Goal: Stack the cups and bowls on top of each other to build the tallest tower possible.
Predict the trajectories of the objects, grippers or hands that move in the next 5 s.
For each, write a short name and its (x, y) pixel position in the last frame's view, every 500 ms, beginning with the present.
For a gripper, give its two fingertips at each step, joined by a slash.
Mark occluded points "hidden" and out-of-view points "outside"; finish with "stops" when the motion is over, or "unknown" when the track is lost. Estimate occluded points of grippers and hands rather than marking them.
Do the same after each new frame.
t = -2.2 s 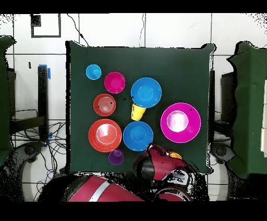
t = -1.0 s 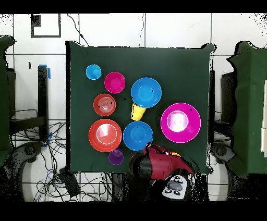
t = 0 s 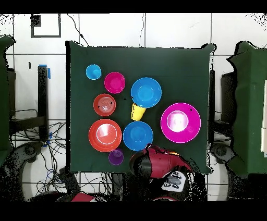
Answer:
robot gripper: (150, 155)/(159, 158) (150, 155)/(160, 159) (150, 156)/(160, 159) (152, 155)/(161, 159) (157, 156)/(166, 159) (163, 158)/(172, 161) stops

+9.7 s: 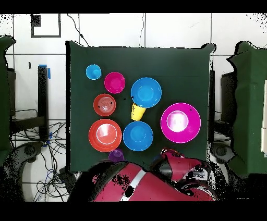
blue bowl: (138, 136) (138, 136) (138, 136) (138, 136) (137, 135) (132, 133) stops
robot gripper: (162, 154)/(171, 158) (168, 159)/(176, 164) (167, 160)/(174, 165) (153, 155)/(161, 160) (134, 151)/(142, 156) (115, 159)/(123, 164) (115, 172)/(124, 176) (119, 171)/(127, 175) (115, 163)/(122, 167) (112, 161)/(118, 166) (110, 160)/(116, 165)

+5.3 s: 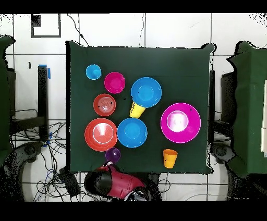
purple cup: (113, 155) (112, 158) (113, 158) (113, 158) (114, 158) (114, 158) (113, 159) (113, 158) (112, 158) (109, 163) (104, 157)
robot gripper: (108, 160)/(115, 165) (106, 161)/(112, 165) (107, 161)/(113, 166) (107, 161)/(114, 166) (108, 161)/(114, 166) (107, 161)/(114, 166) (107, 161)/(114, 165) (107, 159)/(115, 163) (108, 158)/(113, 161) (103, 164)/(108, 168) (99, 157)/(104, 161)

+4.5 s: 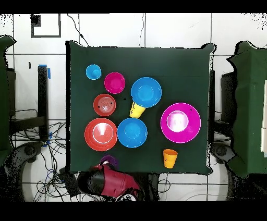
purple cup: (109, 163) (104, 157) (108, 137) (114, 121) (111, 116) (103, 117) (99, 119) (107, 121) (116, 116) (118, 108) (110, 106)
large red bowl: (101, 134) (101, 134) (101, 134) (101, 134) (101, 135) (99, 138) (99, 140) stops
small red bowl: (104, 105) (104, 105) (104, 105) (104, 105) (107, 107) (110, 109) (112, 110) (109, 106) (106, 102) stops
robot gripper: (103, 164)/(108, 168) (99, 157)/(104, 161) (105, 137)/(110, 140) (112, 120)/(117, 124) (109, 116)/(114, 120) (101, 117)/(106, 121) (97, 118)/(102, 122) (105, 121)/(110, 124) (113, 116)/(118, 120) (116, 108)/(121, 111) (108, 106)/(113, 110)

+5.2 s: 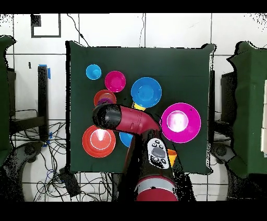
purple cup: (105, 106) (110, 109) (122, 107) (123, 107) (116, 107) (106, 109) (95, 112) (97, 115) (101, 119) (103, 118) (106, 119)
small red bowl: (105, 100) (108, 102) (114, 105) (115, 106) (111, 105) (108, 104) (108, 101) stops
robot gripper: (103, 106)/(108, 110) (108, 108)/(114, 112) (121, 107)/(126, 110) (121, 106)/(126, 109) (113, 106)/(119, 109) (104, 109)/(109, 111) (94, 112)/(100, 113) (95, 115)/(102, 114) (100, 117)/(108, 115) (102, 117)/(110, 115) (103, 119)/(111, 118)

